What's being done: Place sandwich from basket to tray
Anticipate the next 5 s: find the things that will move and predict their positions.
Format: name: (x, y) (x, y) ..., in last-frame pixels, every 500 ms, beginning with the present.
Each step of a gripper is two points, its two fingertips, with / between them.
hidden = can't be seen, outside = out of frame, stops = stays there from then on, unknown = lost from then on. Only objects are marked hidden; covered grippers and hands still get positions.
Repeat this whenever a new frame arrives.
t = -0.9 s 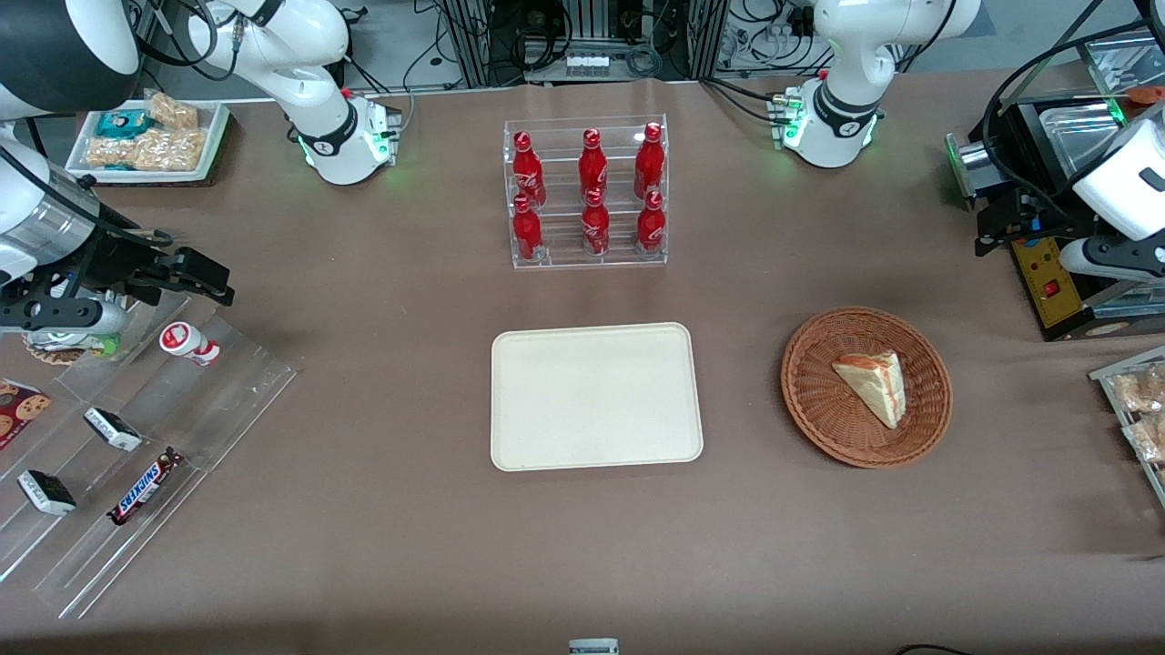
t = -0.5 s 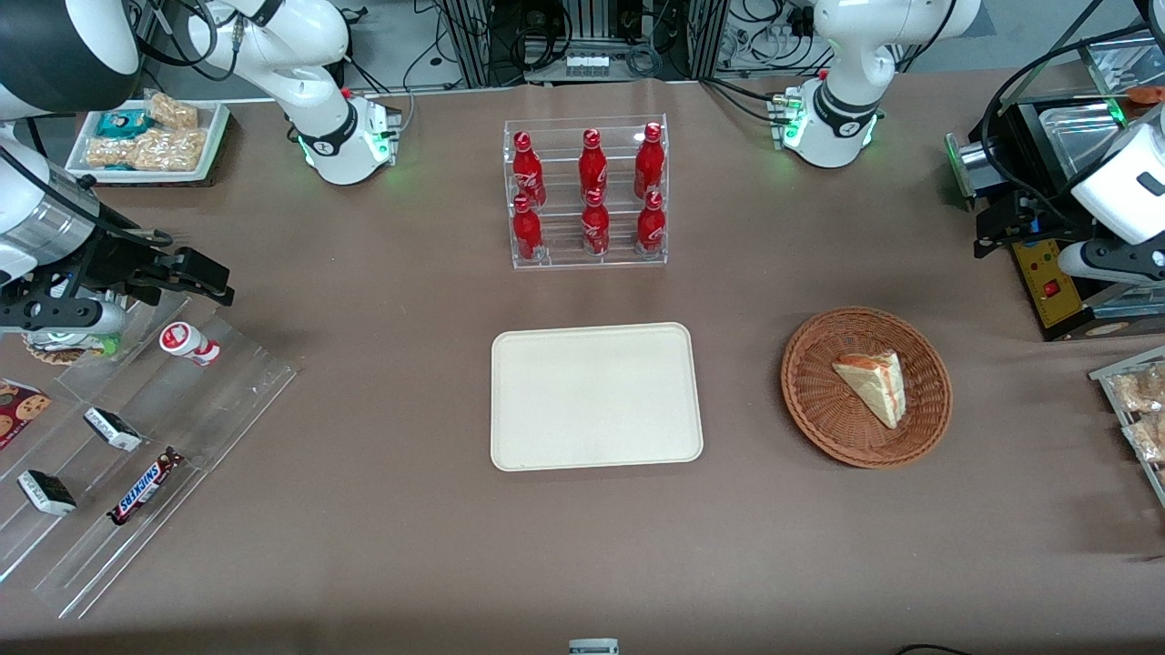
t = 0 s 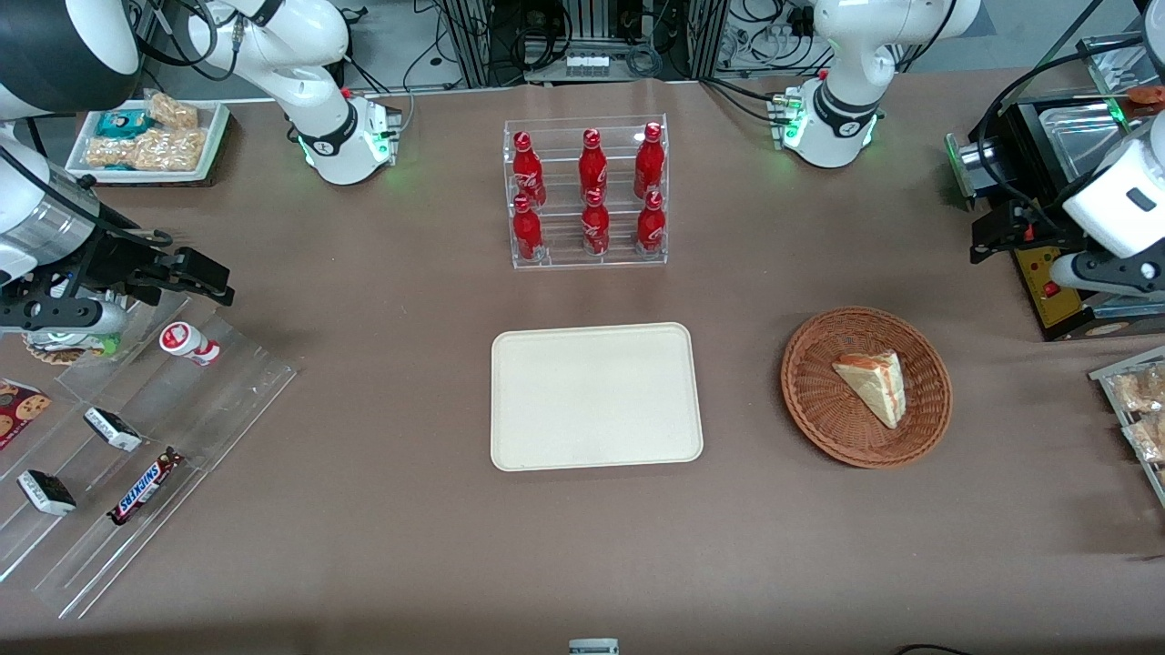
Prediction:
triangular sandwich: (874, 386) (874, 386) (874, 386) (874, 386) (874, 386) (876, 388) (841, 391) (743, 396) (645, 402) (603, 404) (603, 404)
gripper: (974, 257)/(1051, 267) (929, 304)/(994, 311) (891, 347)/(946, 342) (885, 377)/(923, 347) (871, 390)/(901, 356) (874, 382)/(886, 367) (842, 380)/(851, 373) (662, 385)/(671, 382) (600, 386)/(608, 385) (590, 390)/(613, 387) (610, 383)/(668, 368)

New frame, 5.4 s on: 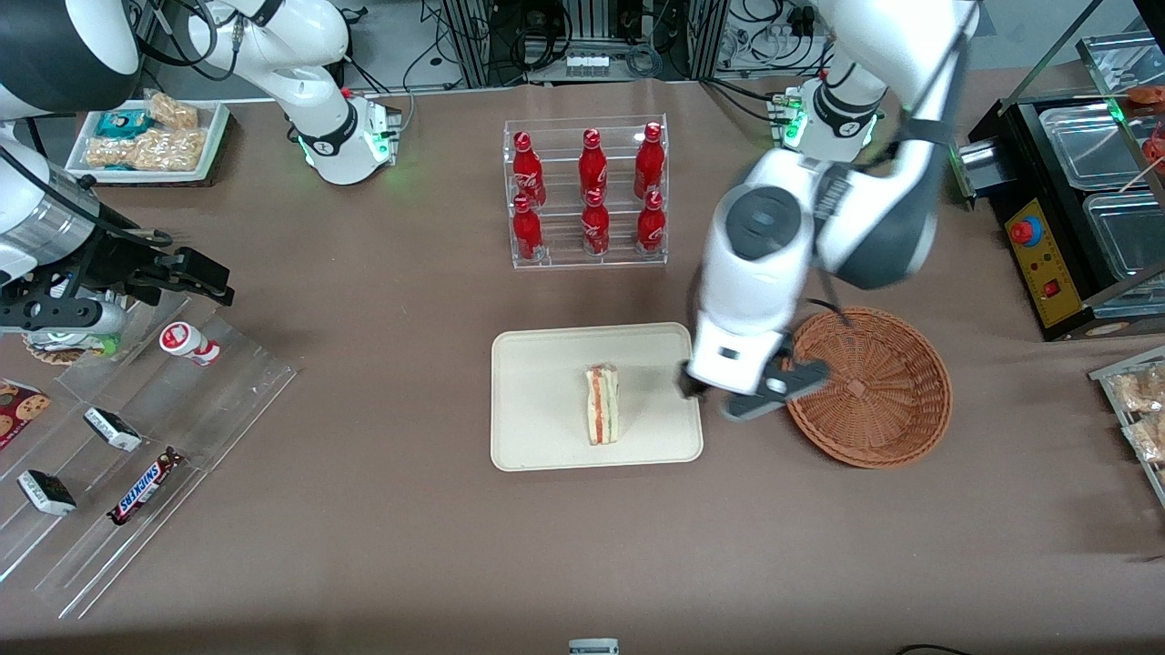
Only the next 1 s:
gripper: (705, 398)/(762, 373) (863, 370)/(925, 351) (941, 320)/(1010, 310)

